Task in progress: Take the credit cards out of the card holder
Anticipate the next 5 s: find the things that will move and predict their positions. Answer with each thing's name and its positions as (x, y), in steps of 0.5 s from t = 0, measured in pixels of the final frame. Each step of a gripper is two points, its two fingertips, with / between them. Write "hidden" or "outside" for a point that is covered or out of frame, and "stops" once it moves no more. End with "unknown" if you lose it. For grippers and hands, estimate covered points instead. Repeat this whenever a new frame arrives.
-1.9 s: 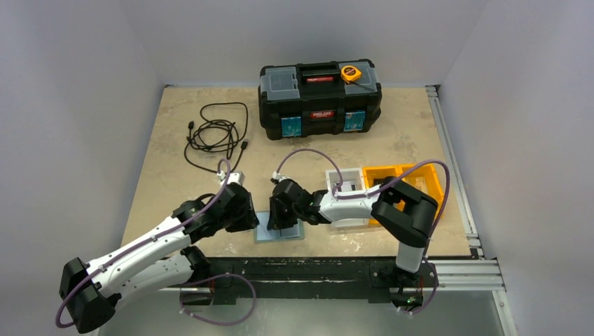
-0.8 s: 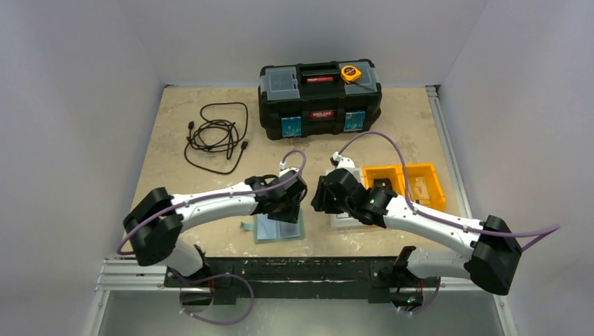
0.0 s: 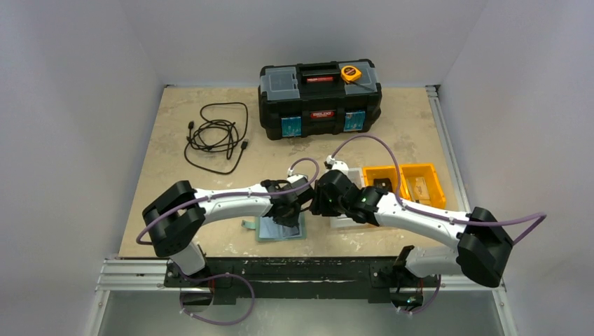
robot's left gripper: (290, 224)/(290, 224) (286, 222)/(286, 222) (281, 223)/(286, 223) (249, 219)/(256, 218) (250, 222)/(257, 221) (271, 223)/(275, 221) (276, 229)/(278, 229) (281, 228)/(282, 227) (282, 228)/(284, 227) (280, 229)/(283, 227) (278, 232)/(279, 231)
robot's right gripper: (310, 208)/(318, 208) (299, 218)/(305, 218) (287, 217)/(292, 217) (269, 223)/(274, 222) (262, 233)/(267, 232) (284, 215)/(291, 215) (294, 223)/(299, 222) (296, 221)/(296, 221) stops

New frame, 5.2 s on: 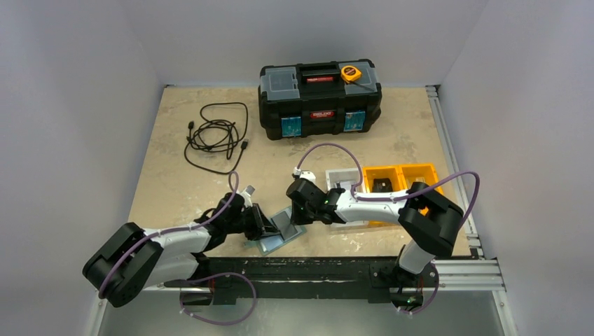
black credit card: (287, 225) (288, 224) (285, 223) (277, 225) (275, 219) (277, 204) (284, 189) (292, 189) (332, 179) (381, 201) (385, 203)
robot's left gripper: (278, 232)/(279, 232) (281, 232)/(281, 232) (279, 230)/(279, 230) (272, 232)/(272, 232) (269, 229)/(269, 229) (272, 209)/(272, 209) (278, 197)/(278, 197) (279, 200)/(280, 198) (265, 200)/(277, 194) (263, 205)/(276, 199) (262, 206)/(275, 201)
robot's right gripper: (292, 220)/(292, 220) (292, 220)/(292, 220) (295, 217)/(295, 217) (301, 214)/(301, 214) (296, 209)/(310, 208) (287, 191)/(302, 190) (285, 190)/(289, 188) (288, 193)/(288, 193) (329, 179)/(329, 179) (379, 181)/(379, 181) (385, 183)/(386, 184)

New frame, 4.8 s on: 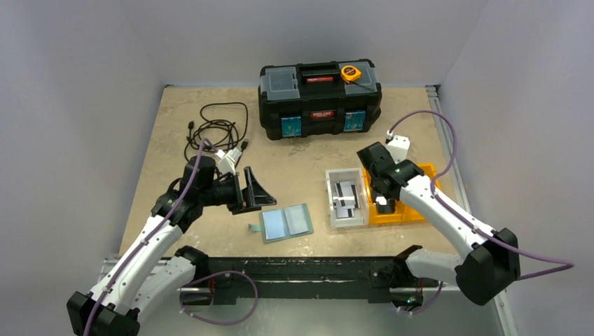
black credit card: (385, 203) (385, 201) (385, 202) (385, 202) (385, 202) hidden (382, 188) stops
robot's left gripper: (262, 206)/(275, 201) (261, 210)/(277, 205) (273, 221)/(293, 223) (287, 218)/(301, 223) (292, 221)/(302, 224) (296, 222)/(296, 222) (289, 224)/(289, 224) (289, 225)/(289, 225) (286, 225)/(290, 226) (259, 228)/(263, 227) (251, 227)/(256, 227)
robot's right gripper: (386, 183)/(386, 183) (375, 181)/(386, 183) (360, 175)/(374, 178) (352, 175)/(366, 178) (348, 177)/(361, 180) (335, 187)/(346, 188) (301, 210)/(310, 210) (289, 213)/(297, 213) (285, 215)/(293, 215) (273, 221)/(281, 221) (258, 228)/(268, 227)

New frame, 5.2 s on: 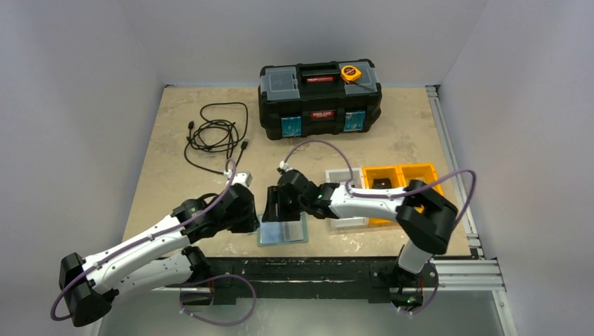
robot's left gripper: (254, 224)/(259, 224) (281, 222)/(292, 224) (291, 228)/(301, 232) (296, 229)/(296, 229) (291, 224)/(291, 224) (287, 227)/(287, 227) (257, 223)/(267, 223) (248, 223)/(256, 223) (268, 224)/(275, 225) (283, 222)/(286, 221) (282, 228)/(284, 227)
robot's right gripper: (264, 219)/(276, 219) (311, 188)/(325, 191) (320, 199)/(334, 202) (319, 200)/(333, 203) (300, 216)/(314, 216) (290, 220)/(300, 220) (271, 225)/(281, 224) (264, 227)/(272, 226) (286, 209)/(295, 209) (300, 226)/(304, 226) (299, 226)/(300, 226)

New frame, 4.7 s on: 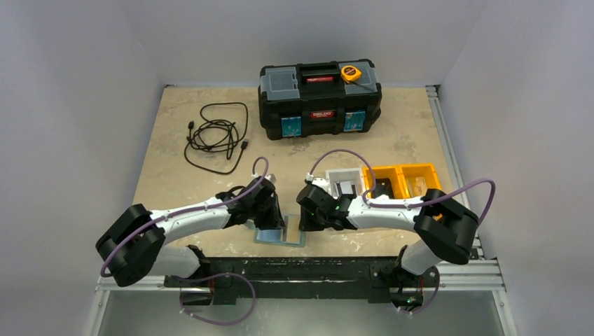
gold credit card: (291, 229) (291, 228) (291, 227) (289, 227) (288, 227) (287, 226) (287, 226) (286, 227) (283, 228) stops
robot's left gripper: (281, 227)/(284, 226) (283, 228)/(284, 227) (283, 226)/(283, 226) (280, 225)/(280, 225) (279, 226)/(279, 226) (277, 226)/(277, 226) (277, 227)/(278, 226) (277, 226)/(277, 226) (274, 227)/(274, 227) (270, 230)/(270, 230) (269, 230)/(270, 229)

